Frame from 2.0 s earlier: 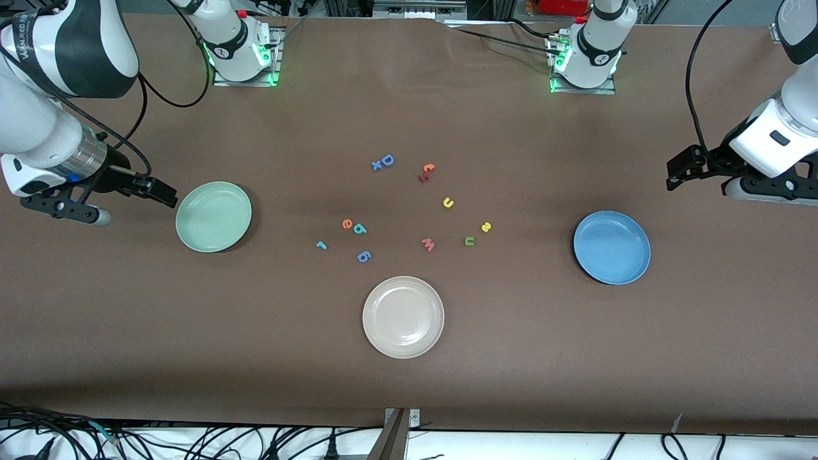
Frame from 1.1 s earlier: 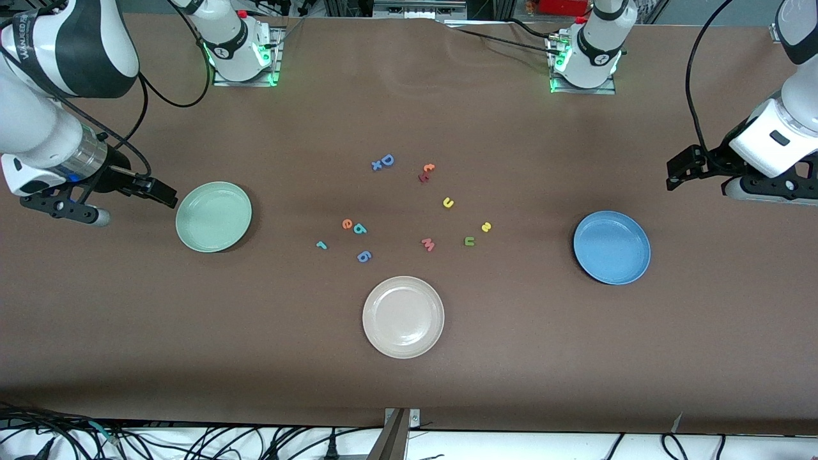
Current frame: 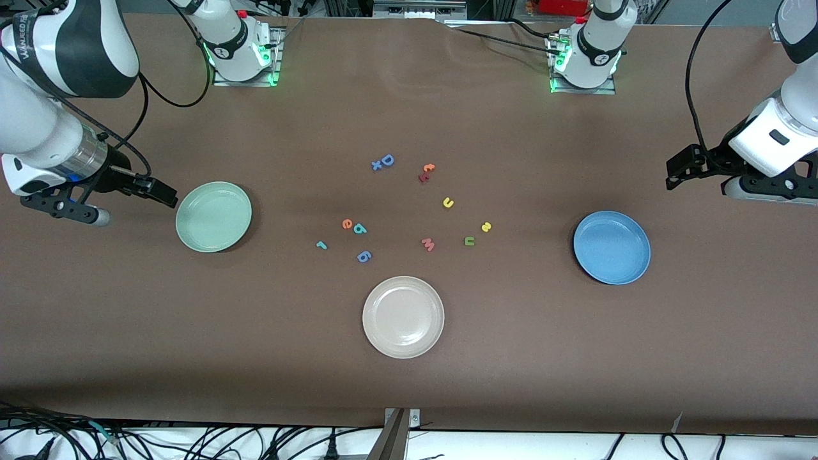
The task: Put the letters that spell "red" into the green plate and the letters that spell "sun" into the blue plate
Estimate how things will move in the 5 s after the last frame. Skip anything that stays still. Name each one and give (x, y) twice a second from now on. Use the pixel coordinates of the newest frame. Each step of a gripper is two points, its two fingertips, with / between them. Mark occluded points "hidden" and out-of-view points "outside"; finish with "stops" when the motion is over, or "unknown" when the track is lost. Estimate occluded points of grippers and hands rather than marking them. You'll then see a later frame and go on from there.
robot's left gripper: (668, 185)/(718, 189) (665, 185)/(715, 189) (661, 183)/(711, 188) (645, 183)/(694, 190) (621, 188)/(666, 196) (571, 205)/(612, 215) (540, 215)/(578, 223) (516, 219)/(551, 225) (487, 220)/(521, 225) (482, 224)/(515, 228) (474, 227)/(506, 231)
robot's right gripper: (133, 193)/(173, 204) (133, 193)/(173, 204) (133, 193)/(173, 204) (133, 192)/(173, 204) (134, 192)/(173, 204) (135, 191)/(174, 203) (158, 188)/(195, 204) (210, 198)/(245, 214) (274, 220)/(308, 232) (297, 240)/(328, 251) (302, 240)/(329, 257)

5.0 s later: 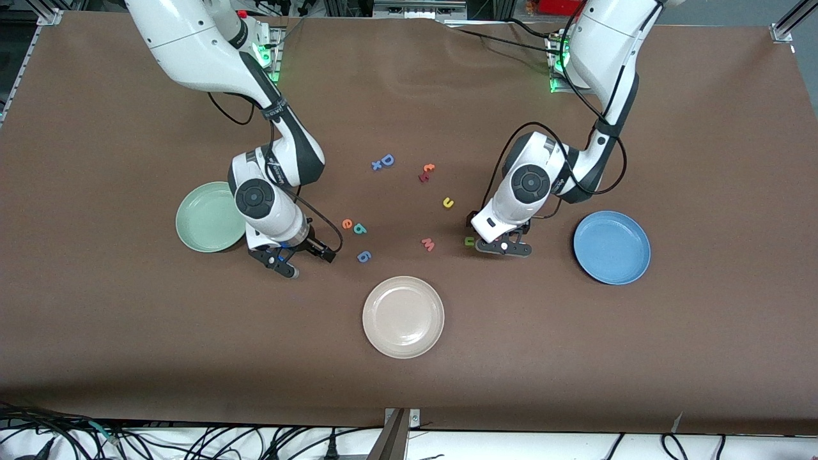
robot's left gripper: (474, 227)/(507, 231) (467, 226)/(499, 229) (468, 228)/(497, 231) (469, 227)/(498, 229) (475, 226)/(494, 228) (477, 226)/(491, 227) (478, 226)/(487, 227) (478, 226)/(488, 227) (484, 229)/(493, 230) (517, 232)/(526, 234) (568, 237)/(578, 240)
robot's right gripper: (301, 241)/(328, 257) (311, 236)/(336, 252) (316, 237)/(333, 248) (317, 237)/(332, 247) (316, 239)/(330, 248) (313, 240)/(328, 249) (315, 241)/(327, 249) (317, 243)/(325, 248) (310, 238)/(319, 243) (257, 229)/(267, 234) (213, 215)/(224, 219)

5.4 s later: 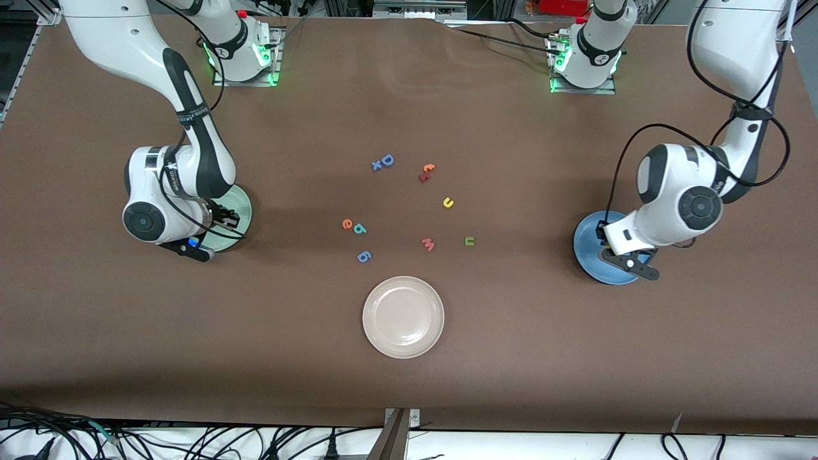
robot's left gripper: (602, 241)/(611, 245) (613, 245)/(624, 249) (603, 241)/(635, 254) (572, 241)/(606, 252) (534, 239)/(569, 248) (495, 241)/(530, 247) (478, 245)/(512, 249) (461, 241)/(494, 245) (451, 240)/(484, 243) stops
robot's right gripper: (221, 209)/(231, 213) (222, 202)/(236, 208) (220, 199)/(251, 213) (269, 202)/(296, 222) (317, 208)/(335, 234) (337, 208)/(350, 236) (341, 212)/(352, 238) (342, 213)/(352, 237) (344, 215)/(353, 236) (348, 222)/(352, 233) (341, 222)/(345, 231)

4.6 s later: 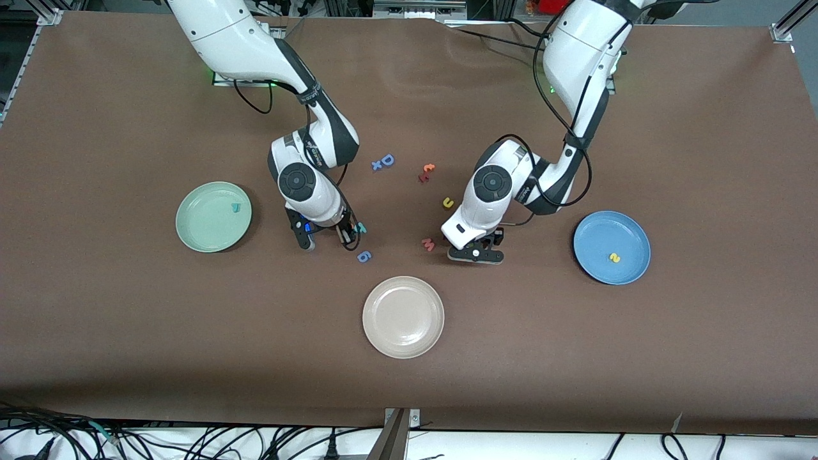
robot's left gripper: (453, 241)/(482, 244) (456, 240)/(480, 243) (458, 241)/(477, 243) (461, 242)/(474, 243) (463, 242)/(472, 243) (469, 244)/(479, 245) (513, 246)/(523, 247) (577, 244)/(587, 247) (611, 246)/(621, 250) (619, 250)/(630, 254) (610, 247)/(640, 258)
robot's right gripper: (348, 223)/(352, 233) (333, 221)/(337, 231) (271, 212)/(278, 221) (204, 206)/(214, 213) (202, 205)/(212, 211) (199, 202)/(217, 212) (221, 200)/(247, 218) (280, 205)/(305, 226) (321, 216)/(344, 237) (337, 215)/(360, 236) (348, 215)/(370, 236)

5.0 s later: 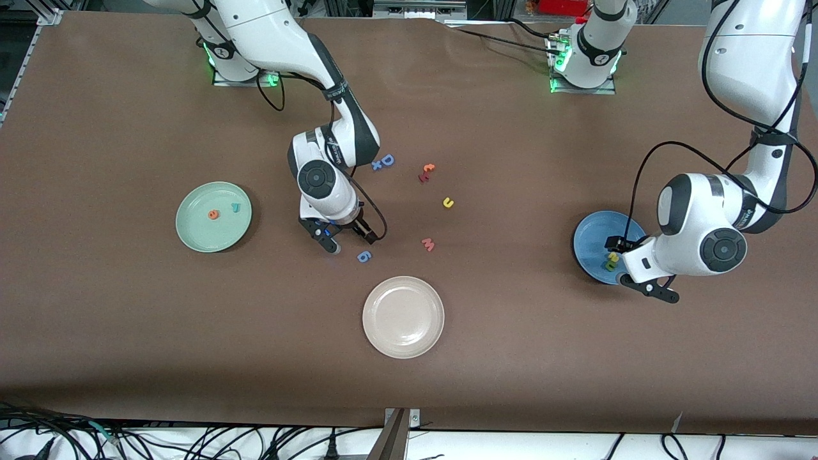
robot's left gripper: (610, 247)/(640, 258) (577, 247)/(612, 254) (522, 237)/(557, 239) (490, 229)/(525, 227) (460, 220)/(494, 216) (446, 214)/(478, 210) (438, 207)/(469, 203) (435, 201)/(466, 197) (436, 203)/(466, 199) (439, 204)/(461, 201) (441, 204)/(458, 201)
robot's right gripper: (348, 215)/(370, 236) (351, 218)/(369, 237) (356, 224)/(367, 235) (358, 225)/(367, 233) (328, 218)/(338, 227) (252, 209)/(264, 216) (193, 203)/(206, 207) (182, 204)/(195, 208) (176, 205)/(200, 212) (141, 201)/(176, 211) (137, 201)/(172, 211)

